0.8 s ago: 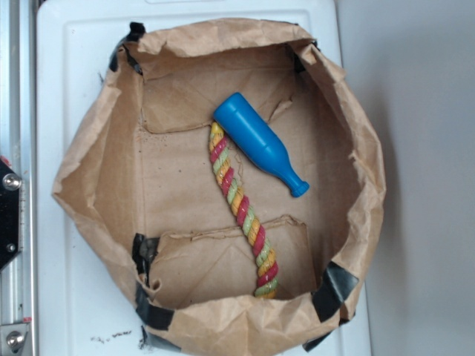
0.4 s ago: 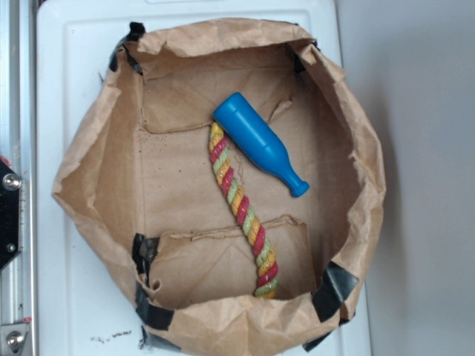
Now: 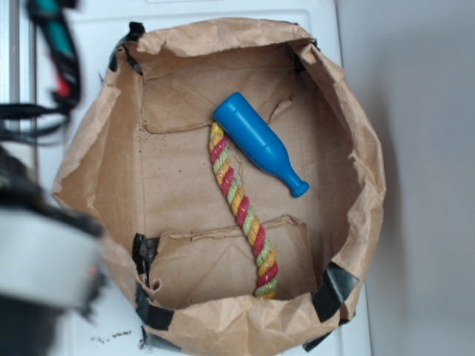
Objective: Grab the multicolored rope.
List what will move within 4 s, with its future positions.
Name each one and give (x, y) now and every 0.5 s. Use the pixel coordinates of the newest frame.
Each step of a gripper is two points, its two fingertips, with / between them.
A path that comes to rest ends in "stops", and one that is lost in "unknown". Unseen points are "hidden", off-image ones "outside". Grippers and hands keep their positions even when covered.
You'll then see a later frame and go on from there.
multicolored rope: (244, 214) (244, 214) (244, 214) (244, 214) (244, 215) (245, 216) (245, 217) (257, 213) (278, 205)
robot gripper: outside outside outside (273, 209)/(315, 187) (264, 215)/(303, 195) (253, 223)/(287, 206) (242, 231)/(271, 217) (245, 216)/(269, 201) (258, 186)/(276, 169)

